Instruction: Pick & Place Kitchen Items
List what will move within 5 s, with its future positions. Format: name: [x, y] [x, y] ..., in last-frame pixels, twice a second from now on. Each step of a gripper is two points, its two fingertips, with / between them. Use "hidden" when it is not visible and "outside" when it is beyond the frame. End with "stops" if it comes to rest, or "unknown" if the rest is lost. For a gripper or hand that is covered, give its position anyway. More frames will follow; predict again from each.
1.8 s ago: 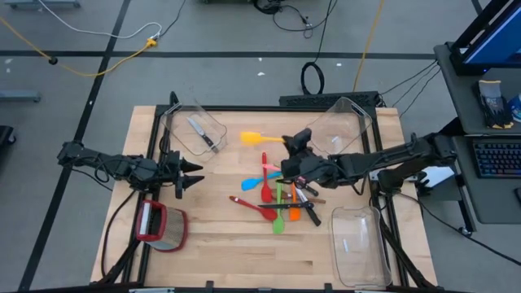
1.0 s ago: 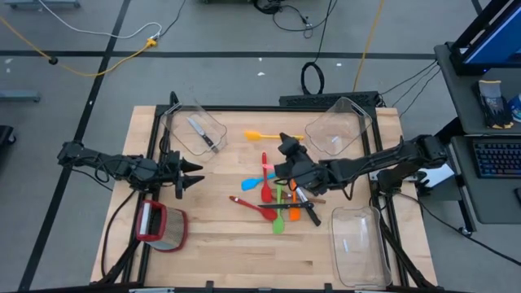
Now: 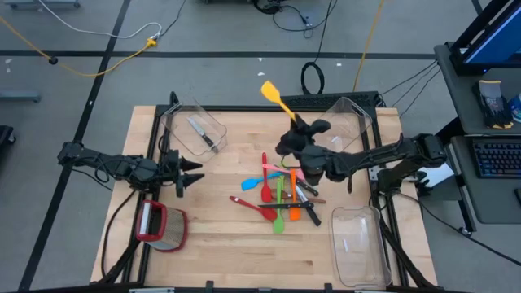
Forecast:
yellow spatula: [280, 103] [301, 90] [323, 77] [333, 71] [321, 91] [299, 130] [286, 170] [296, 188] [318, 207] [338, 216] [347, 204]
robot's left gripper: [203, 166]/[205, 175] [201, 160]/[204, 169] [198, 152]/[203, 162] [198, 152]/[203, 162] [198, 152]/[203, 162] [201, 158]/[204, 169] stops
robot's right gripper: [294, 115]/[296, 114] [302, 107]/[304, 107] [321, 95]/[324, 95] [326, 89]/[329, 89] [312, 107]/[315, 108] [294, 147]/[295, 147] [287, 196]/[288, 195] [303, 198]/[305, 197] [327, 218]/[329, 217] [347, 224]/[349, 224] [350, 210]/[352, 209]

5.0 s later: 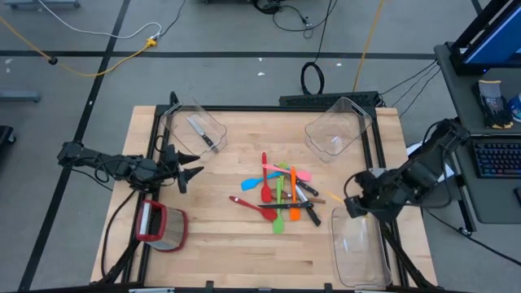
yellow spatula: [347, 204] [359, 214] [366, 229] [362, 239] [356, 239] [355, 238] [351, 239] stops
robot's right gripper: [350, 210]/[352, 209] [370, 207]/[372, 206] [373, 244]/[376, 243] [364, 246]/[366, 245] [361, 246]/[364, 245] [359, 244]/[361, 243] [356, 245]/[360, 244] [353, 250]/[361, 248] [370, 257]/[372, 257] [346, 237]/[346, 237] [315, 209]/[315, 209]

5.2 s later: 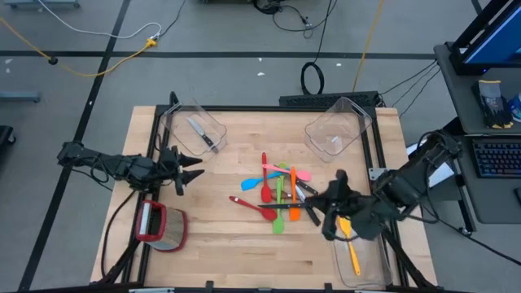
robot's right gripper: [305, 197]/[305, 197] [293, 182]/[293, 182] [284, 200]/[284, 200] [284, 197]/[284, 194] [291, 211]/[290, 205] [300, 215]/[299, 204] [303, 212]/[302, 201] [303, 210]/[301, 199] [302, 207]/[301, 201] [303, 207]/[302, 203] [296, 205]/[295, 202]

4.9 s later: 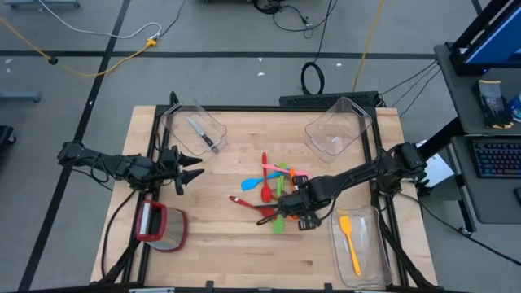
black knife: [282, 206] [262, 198] [248, 191] [267, 185] [287, 179] [274, 173] [248, 155] [266, 137] [283, 119] [271, 125] [263, 136]
robot's left gripper: [203, 161]/[205, 171] [203, 161]/[205, 171] [203, 161]/[205, 171] [203, 161]/[205, 171] [203, 161]/[205, 171] [203, 161]/[205, 171] [203, 161]/[205, 170] [200, 150]/[200, 156] [208, 147]/[210, 155] [225, 143]/[230, 155] [243, 150]/[245, 164]
robot's right gripper: [298, 206]/[298, 202] [277, 200]/[277, 196] [264, 200]/[262, 196] [266, 209]/[262, 206] [286, 201]/[282, 198] [273, 194]/[269, 191] [250, 167]/[251, 163] [274, 133]/[277, 130] [283, 127]/[287, 125] [269, 136]/[273, 134] [254, 159]/[256, 155]

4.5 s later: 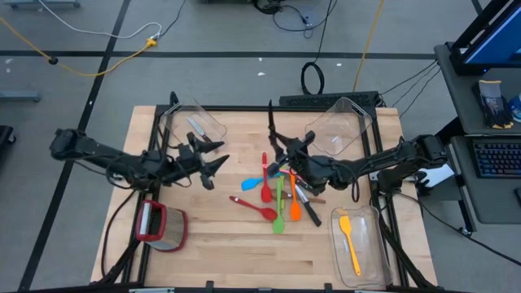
black knife: [271, 125] [263, 136] [255, 147] [250, 154] [249, 153] [249, 152] [250, 150] [251, 148] [248, 135] [224, 104] [204, 94]
robot's left gripper: [225, 143]/[230, 155] [243, 150]/[245, 164] [251, 159]/[251, 173] [252, 156]/[252, 169] [254, 157]/[253, 170] [257, 151]/[256, 164] [257, 157]/[257, 161] [257, 158]/[257, 161] [253, 138]/[253, 140] [227, 109]/[229, 111] [211, 102]/[213, 102]
robot's right gripper: [269, 136]/[273, 134] [254, 159]/[256, 155] [252, 166]/[254, 162] [251, 169]/[252, 165] [251, 167]/[251, 163] [251, 166]/[252, 163] [251, 166]/[252, 163] [250, 169]/[252, 163] [254, 176]/[257, 168] [256, 178]/[259, 169] [267, 166]/[268, 156]

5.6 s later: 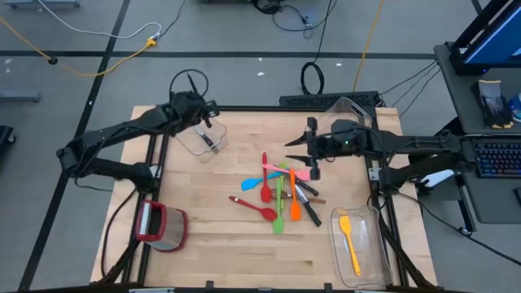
black knife: [199, 101] [195, 114] [195, 123] [197, 128] [198, 131] stops
robot's left gripper: [203, 109]/[206, 108] [195, 120]/[198, 120] [192, 131]/[195, 130] [194, 137]/[197, 136] [194, 140]/[197, 140] [195, 139]/[200, 139] [193, 138]/[202, 137] [189, 121]/[198, 118] [190, 116]/[199, 116] [212, 113]/[219, 119] [224, 120]/[229, 128]
robot's right gripper: [286, 156]/[286, 146] [289, 157]/[288, 148] [289, 157]/[288, 148] [291, 158]/[289, 150] [291, 158]/[289, 149] [291, 155]/[290, 146] [291, 155]/[290, 146] [291, 155]/[290, 146] [291, 156]/[291, 147] [296, 162]/[295, 154] [299, 186]/[298, 178]

